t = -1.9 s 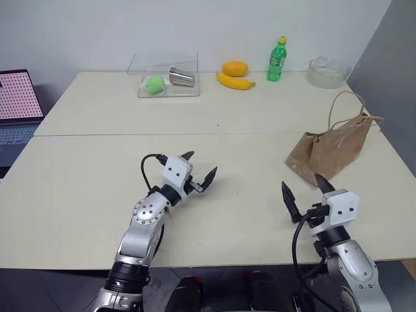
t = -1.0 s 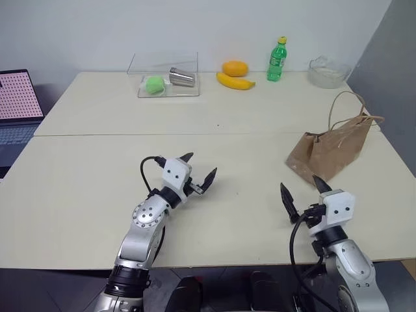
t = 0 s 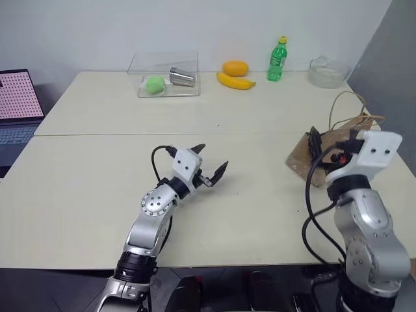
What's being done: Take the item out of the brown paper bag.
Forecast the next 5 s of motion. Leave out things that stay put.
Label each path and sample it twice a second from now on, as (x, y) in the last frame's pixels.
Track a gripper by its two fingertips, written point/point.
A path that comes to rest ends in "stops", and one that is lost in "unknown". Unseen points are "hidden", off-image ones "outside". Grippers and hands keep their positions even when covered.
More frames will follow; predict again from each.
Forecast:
brown paper bag: (328, 150) (328, 150) (328, 150) (328, 150) (327, 149) (323, 143) (298, 140) (256, 138) (252, 135) (237, 132) (216, 129)
left gripper: (205, 144)/(228, 161) (208, 143)/(230, 160) (211, 144)/(233, 161) (220, 107)/(234, 135) (227, 106)/(238, 137) (230, 106)/(239, 137) (221, 110)/(231, 138) (202, 127)/(213, 153) (197, 147)/(208, 172) (192, 152)/(204, 175) (187, 154)/(200, 175)
right gripper: (313, 127)/(352, 129) (315, 108)/(348, 112) (323, 96)/(348, 104) (320, 94)/(341, 101) (325, 96)/(336, 96) (328, 88)/(333, 85) (295, 81)/(298, 78) (230, 87)/(232, 84) (221, 108)/(222, 104) (206, 105)/(205, 100) (185, 94)/(183, 88)

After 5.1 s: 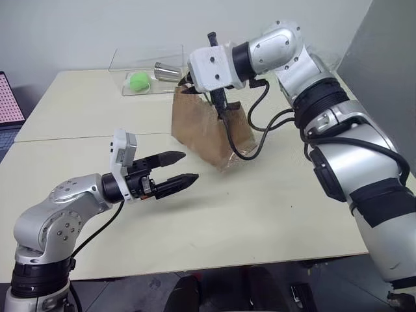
brown paper bag: (212, 128) (212, 133) (217, 137) (223, 141) (224, 142) (224, 142) (224, 142) (224, 139) (221, 134) (217, 129) (211, 126)
left gripper: (186, 154)/(199, 175) (188, 153)/(201, 175) (191, 152)/(204, 174) (193, 151)/(206, 173) (198, 150)/(211, 172) (203, 148)/(215, 170) (205, 148)/(216, 170) (205, 148)/(216, 171) (201, 149)/(213, 172) (196, 151)/(209, 173) (190, 147)/(206, 168)
right gripper: (181, 92)/(178, 86) (188, 102)/(186, 97) (199, 113)/(196, 108) (213, 124)/(209, 116) (233, 145)/(220, 117) (239, 138)/(238, 112) (235, 146)/(240, 124) (235, 143)/(241, 123) (228, 129)/(234, 116) (222, 116)/(226, 108) (215, 115)/(219, 107)

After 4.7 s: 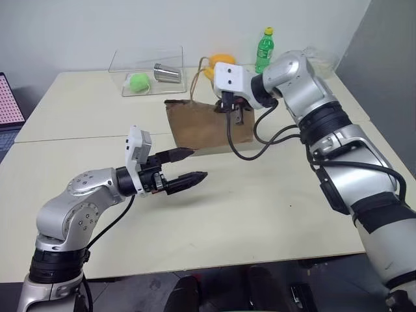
brown paper bag: (211, 124) (211, 127) (212, 131) (213, 133) (216, 133) (219, 133) (219, 140) (219, 151) (220, 163) stops
left gripper: (194, 151)/(207, 174) (187, 144)/(204, 165) (180, 137)/(201, 156) (177, 131)/(201, 149) (184, 113)/(199, 125) (187, 83)/(191, 88) (190, 90)/(190, 93) (193, 121)/(193, 125) (196, 153)/(196, 156) (202, 178)/(199, 196) (221, 188)/(216, 208)
right gripper: (214, 111)/(218, 105) (216, 117)/(220, 108) (217, 124)/(221, 112) (222, 128)/(227, 109) (241, 141)/(255, 115) (241, 168)/(264, 144) (239, 180)/(264, 158) (243, 183)/(268, 161) (248, 187)/(272, 165) (243, 205)/(264, 181) (241, 220)/(261, 195)

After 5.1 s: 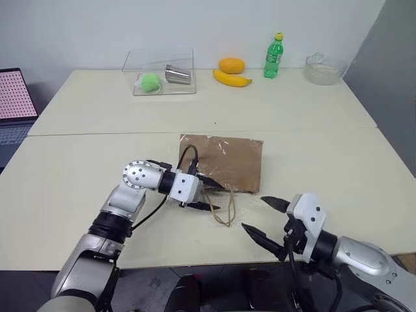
brown paper bag: (220, 163) (220, 162) (221, 162) (224, 158) (227, 156) (229, 158) (230, 161) (231, 161) (232, 163) (231, 163) (230, 159)
red ketchup bottle: hidden hidden hidden (221, 161) (222, 160) (224, 163) (225, 166) (226, 167) (229, 170) (228, 173) (226, 173)
left gripper: (225, 189)/(220, 208) (229, 185)/(225, 198) (232, 181)/(230, 188) (241, 144)/(240, 147) (245, 108)/(246, 111) (248, 108)/(249, 112) (251, 116)/(251, 119) (251, 117)/(251, 120) (251, 116)/(251, 119) (249, 113)/(249, 116) (245, 109)/(246, 112)
right gripper: (241, 223)/(261, 198) (231, 223)/(244, 205) (221, 224)/(228, 213) (223, 226)/(226, 222) (230, 223)/(233, 217) (239, 223)/(245, 207) (253, 205)/(263, 182) (248, 187)/(258, 164) (233, 184)/(240, 161) (227, 184)/(231, 162) (228, 184)/(231, 163)

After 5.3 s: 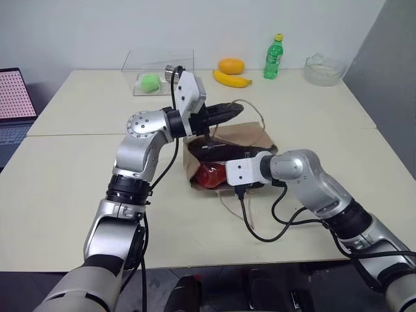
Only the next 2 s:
brown paper bag: (229, 156) (227, 147) (225, 144) stops
red ketchup bottle: (224, 173) (232, 88) (302, 105) (318, 162) (317, 171)
left gripper: (243, 106)/(244, 109) (234, 102)/(235, 105) (233, 98)/(234, 101) (232, 96)/(232, 99) (229, 95)/(231, 99)
right gripper: (229, 184)/(231, 163) (220, 130)/(240, 102) (291, 132)/(306, 110) (322, 176)/(328, 151) (293, 186)/(310, 158)

